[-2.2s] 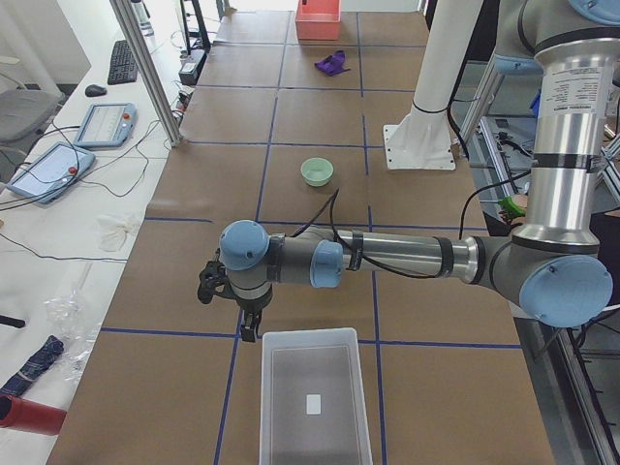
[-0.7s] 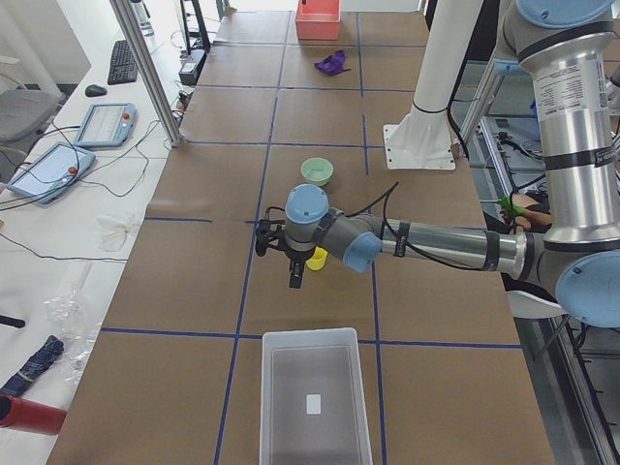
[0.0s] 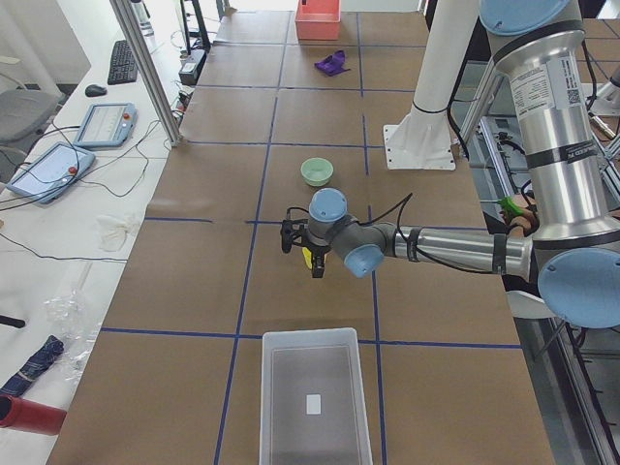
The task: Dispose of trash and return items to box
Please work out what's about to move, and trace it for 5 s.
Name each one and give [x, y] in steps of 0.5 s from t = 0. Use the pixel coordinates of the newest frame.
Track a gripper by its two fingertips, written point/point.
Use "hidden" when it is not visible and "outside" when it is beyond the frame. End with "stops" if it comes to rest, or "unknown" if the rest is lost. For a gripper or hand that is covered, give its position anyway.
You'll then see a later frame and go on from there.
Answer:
yellow cup: [316, 258] [316, 258] [316, 258] [315, 256] [315, 251] [314, 238] [309, 226] [298, 221] [289, 223] [283, 236] [278, 251]
robot's left gripper: [315, 273]/[315, 246] [315, 272]/[314, 246] [317, 276]/[317, 250] [317, 276]/[317, 254] [316, 260]/[316, 259] [316, 245]/[316, 244] [313, 231]/[313, 230] [305, 228]/[305, 227] [286, 230]/[286, 228] [278, 245]/[278, 243] [275, 258]/[275, 257]
robot's right gripper: [305, 7]/[308, 2] [305, 7]/[307, 2] [305, 7]/[307, 2] [305, 7]/[307, 2] [304, 6]/[306, 1] [305, 13]/[306, 8] [310, 34]/[311, 29] [321, 60]/[320, 52] [331, 70]/[329, 61] [339, 71]/[337, 62] [338, 69]/[337, 63]

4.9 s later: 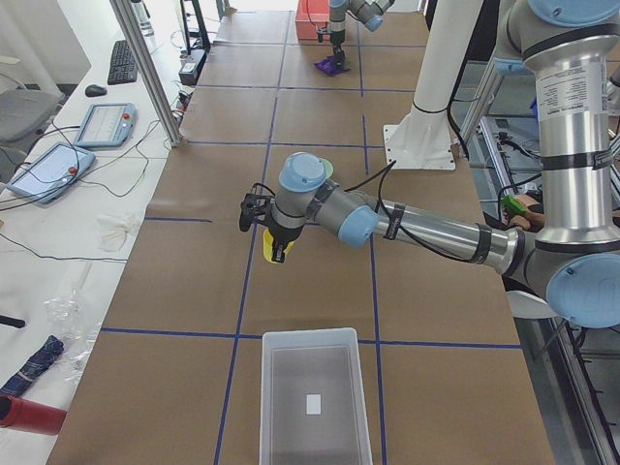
yellow cup: [278, 247] [276, 270] [282, 303] [289, 338] [296, 372] hidden hidden hidden [315, 369] stops
purple cloth: [332, 64] [332, 64] [326, 51] [318, 37] [311, 23] [308, 14] [306, 7] [305, 3] [305, 2] hidden [314, 5]
robot's left gripper: [275, 256]/[275, 255] [273, 281]/[273, 280] [271, 319]/[271, 317] [277, 355]/[277, 353] [292, 385]/[292, 384] [302, 378]/[302, 377] [309, 376]/[310, 375] [310, 381]/[313, 371] [292, 372]/[303, 339] [267, 316]/[278, 284] [248, 272]/[257, 242]
robot's right gripper: [339, 70]/[337, 63] [335, 65]/[335, 64] [331, 54]/[331, 54] [326, 39]/[326, 39] [317, 12]/[317, 11] outside outside outside outside outside outside

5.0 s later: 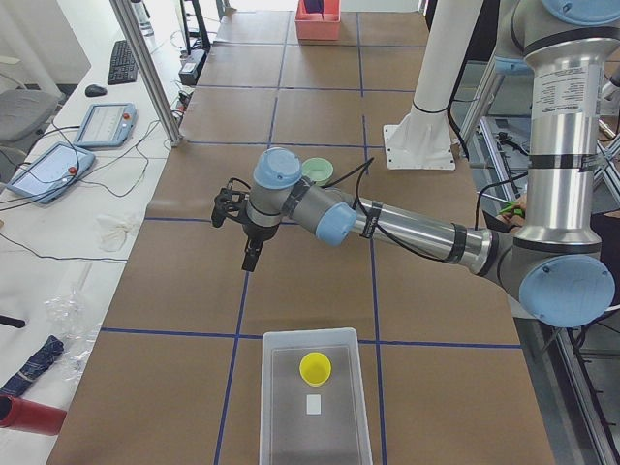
light green bowl: [317, 171] [317, 171] [317, 171] [317, 171] [317, 171] [317, 171] [317, 169] [318, 166] [302, 170] [285, 175] [272, 199]
purple cloth: [314, 5] [317, 9] [320, 13] stops
robot's left gripper: [247, 269]/[256, 239] [250, 232]/[255, 204] [266, 197]/[268, 172] [286, 190]/[285, 167] [305, 187]/[302, 166] [316, 190]/[312, 172] [322, 190]/[320, 179] [321, 180]/[321, 179] [302, 167]/[302, 167] [283, 178]/[283, 177] [267, 214]/[267, 213]
robot's right gripper: outside outside outside [314, 4]/outside [310, 6]/outside [312, 5]/outside stops

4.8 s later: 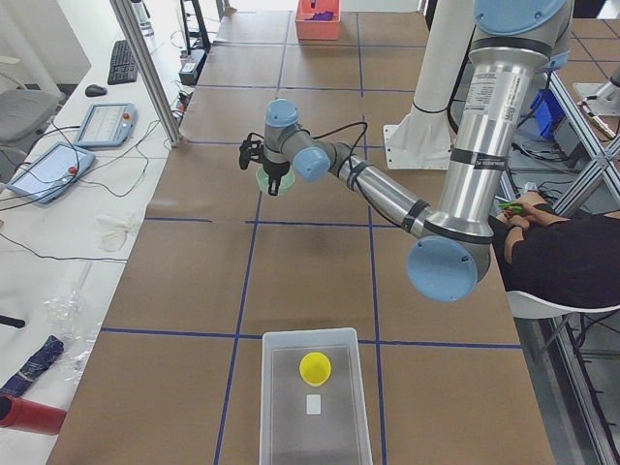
light green bowl: [275, 178] [268, 223] [261, 268] [275, 326] [293, 386] [309, 418] [310, 428] [311, 437] stops
robot's left gripper: [274, 195]/[274, 195] [260, 240]/[260, 239] [252, 287]/[252, 286] [257, 351]/[258, 350] [273, 415]/[273, 414] [303, 441]/[304, 440] [304, 451]/[309, 437] [289, 457]/[305, 416] [261, 405]/[272, 364] [260, 349]/[268, 313] [264, 334]/[272, 299]

